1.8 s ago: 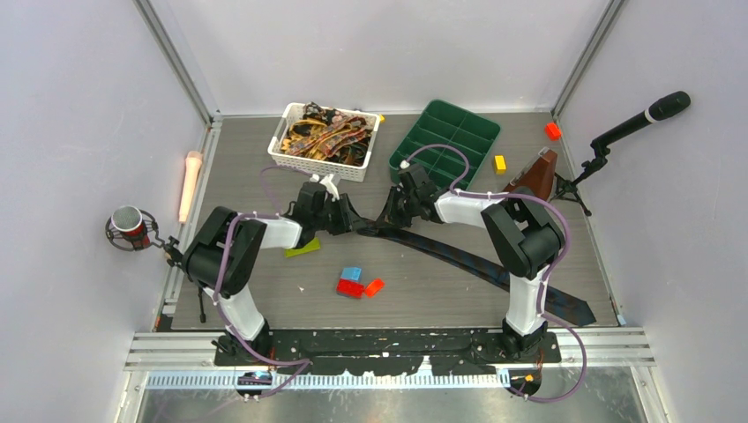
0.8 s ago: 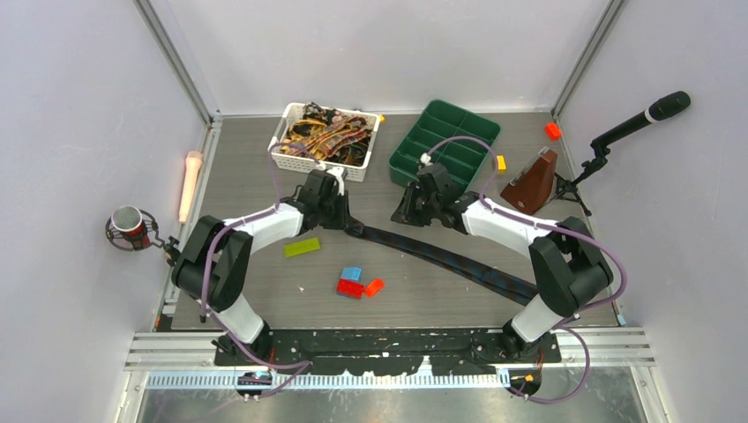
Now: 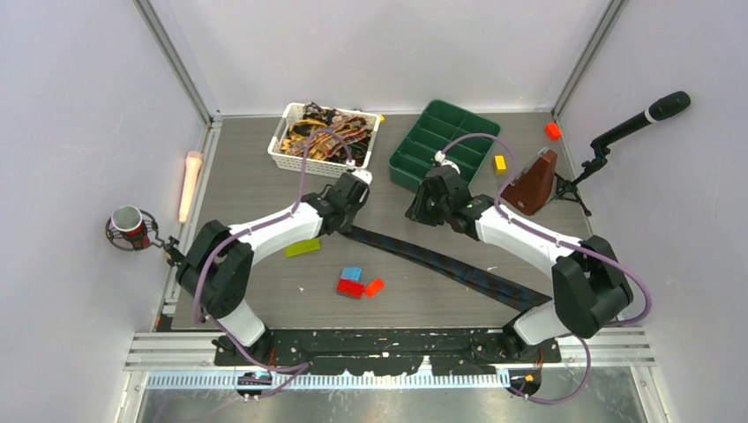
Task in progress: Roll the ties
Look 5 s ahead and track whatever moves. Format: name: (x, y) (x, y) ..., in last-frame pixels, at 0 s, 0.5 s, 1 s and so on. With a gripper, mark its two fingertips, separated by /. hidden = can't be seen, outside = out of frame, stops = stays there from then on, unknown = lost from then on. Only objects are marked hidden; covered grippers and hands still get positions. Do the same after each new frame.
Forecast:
robot's left gripper: (338, 218)/(343, 220) (341, 222)/(345, 224) (346, 224)/(349, 228) (350, 227)/(354, 231) (354, 229)/(361, 237) (359, 233)/(369, 242) (362, 235)/(371, 242) (364, 228)/(378, 237) (351, 219)/(366, 224) (330, 218)/(346, 216) (338, 220)/(353, 219)
robot's right gripper: (407, 214)/(412, 216) (419, 213)/(424, 214) (423, 212)/(429, 213) (426, 213)/(432, 215) (427, 213)/(433, 215) (427, 214)/(432, 215) (428, 216)/(433, 218) (427, 214)/(432, 216) (415, 212)/(421, 214) (374, 225)/(379, 227) (364, 233)/(367, 234)

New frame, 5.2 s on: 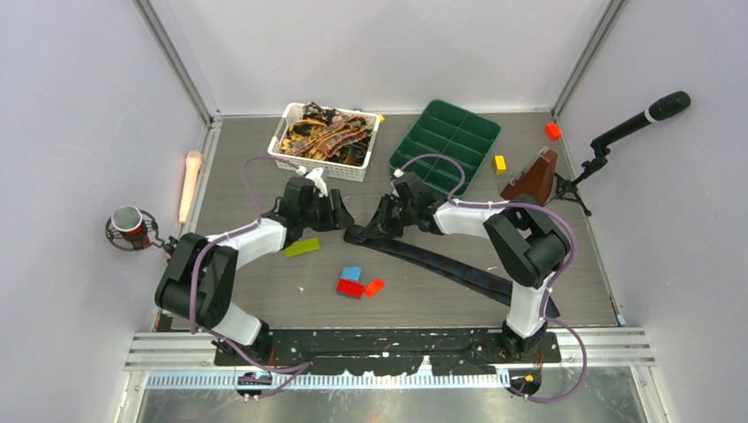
robot's left gripper: (338, 221)/(353, 219) (339, 228)/(356, 226) (345, 231)/(360, 230) (351, 235)/(362, 233) (351, 234)/(365, 232) (353, 233)/(364, 231) (355, 234)/(362, 234) (355, 230)/(363, 231) (354, 224)/(363, 228) (348, 225)/(355, 231) (347, 226)/(359, 238)
robot's right gripper: (363, 234)/(366, 235) (366, 236)/(368, 237) (368, 237)/(370, 238) (368, 237)/(370, 238) (369, 237)/(370, 238) (369, 238)/(370, 238) (368, 237)/(372, 239) (377, 217)/(385, 219) (402, 215)/(411, 218) (419, 212)/(429, 215) (439, 208)/(449, 212)

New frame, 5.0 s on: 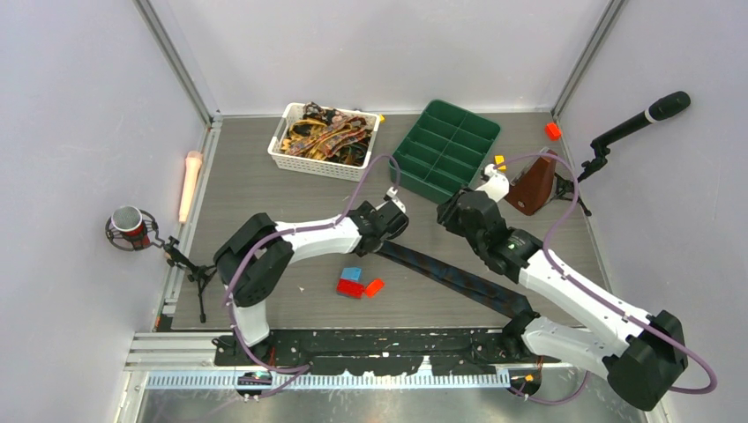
robot's left gripper: (347, 226)/(359, 238) (354, 227)/(366, 240) (359, 231)/(372, 245) (364, 236)/(379, 249) (364, 233)/(380, 243) (363, 220)/(382, 230) (342, 210)/(361, 211) (342, 212)/(360, 211) (345, 218)/(362, 218) stops
robot's right gripper: (439, 208)/(449, 212) (443, 209)/(452, 213) (441, 210)/(452, 215) (440, 211)/(452, 215) (438, 213)/(450, 218) (432, 215)/(444, 219) (386, 227)/(391, 228) (369, 233)/(370, 233) (372, 239)/(372, 239) (375, 238)/(375, 238) (372, 233)/(372, 233)

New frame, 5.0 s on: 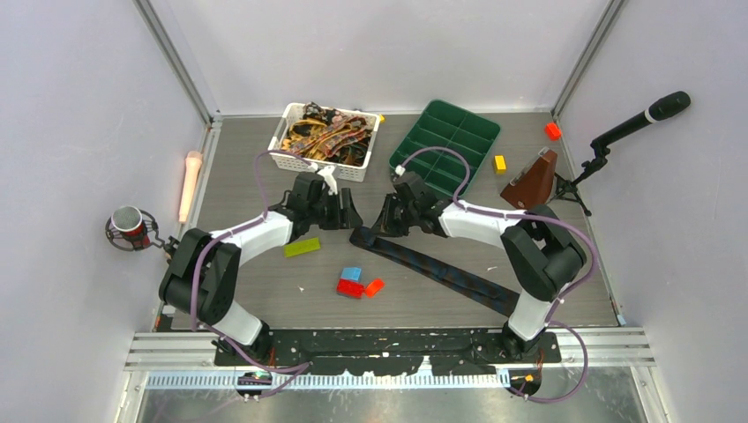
dark blue striped tie: (444, 273) (444, 273) (444, 273) (444, 273) (444, 273) (444, 273) (441, 272) (434, 270) (429, 271) stops
robot's left gripper: (345, 221)/(361, 221) (349, 224)/(364, 223) (353, 229)/(368, 228) (354, 236)/(368, 235) (356, 239)/(370, 237) (362, 240)/(371, 238) (357, 235)/(366, 234) (353, 228)/(362, 231) (343, 224)/(353, 228) (347, 226)/(358, 234) (350, 227)/(366, 240)
robot's right gripper: (372, 233)/(372, 233) (374, 238)/(374, 238) (377, 240)/(377, 240) (377, 240)/(377, 240) (377, 240)/(377, 240) (377, 240)/(378, 240) (385, 231)/(389, 232) (399, 226)/(404, 227) stops

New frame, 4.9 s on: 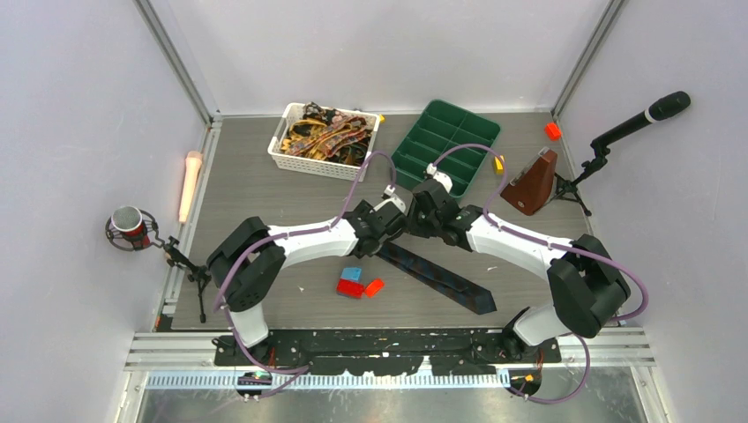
robot's left gripper: (348, 227)/(364, 240) (353, 229)/(369, 242) (358, 233)/(375, 246) (364, 238)/(376, 247) (367, 235)/(385, 247) (363, 226)/(382, 236) (338, 212)/(356, 212) (342, 216)/(357, 215) (346, 218)/(361, 218) (349, 227)/(368, 226) (352, 229)/(371, 229)
robot's right gripper: (403, 226)/(407, 227) (404, 226)/(408, 227) (406, 228)/(410, 229) (407, 228)/(412, 229) (413, 225)/(417, 226) (413, 222)/(417, 223) (391, 226)/(391, 226) (372, 238)/(372, 238) (375, 240)/(375, 240) stops

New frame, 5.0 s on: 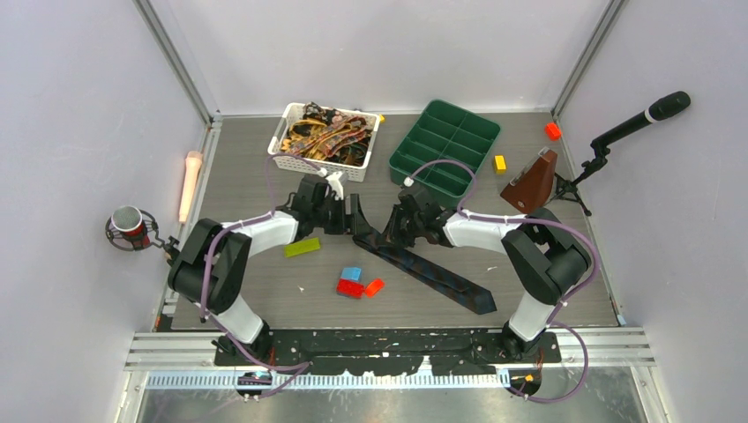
dark blue striped tie: (424, 270) (424, 270) (424, 270) (423, 270) (419, 269) (411, 266) stops
robot's left gripper: (351, 229)/(370, 229) (357, 233)/(373, 233) (362, 236)/(372, 235) (360, 235)/(370, 235) (355, 228)/(366, 231) (348, 224)/(358, 228) (347, 223)/(357, 229) (352, 226)/(364, 236) (357, 229)/(373, 243) (364, 234)/(381, 248) (371, 237)/(390, 250)
robot's right gripper: (379, 243)/(379, 243) (379, 243)/(380, 243) (380, 243)/(380, 243) (387, 236)/(387, 236) (399, 230)/(399, 230) (401, 230)/(401, 230) (403, 229)/(403, 229) (410, 225)/(410, 225) (411, 226)/(411, 226) (418, 224)/(418, 224) (424, 222)/(425, 222)

